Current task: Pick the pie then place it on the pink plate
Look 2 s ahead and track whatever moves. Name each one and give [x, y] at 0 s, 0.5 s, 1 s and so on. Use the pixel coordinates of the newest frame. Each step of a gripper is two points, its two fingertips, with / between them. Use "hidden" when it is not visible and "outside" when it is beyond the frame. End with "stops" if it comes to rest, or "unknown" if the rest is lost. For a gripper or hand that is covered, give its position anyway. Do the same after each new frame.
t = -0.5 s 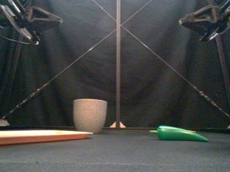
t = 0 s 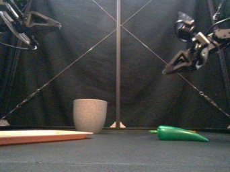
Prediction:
left gripper: [61, 25]/[60, 28] [61, 26]/[60, 29] [61, 27]/[61, 29] [62, 28]/[61, 31] [63, 29]/[62, 32]
right gripper: [163, 73]/[164, 73] [174, 93]/[171, 93] [184, 113]/[179, 113] [185, 130]/[178, 129] [190, 134]/[178, 131]

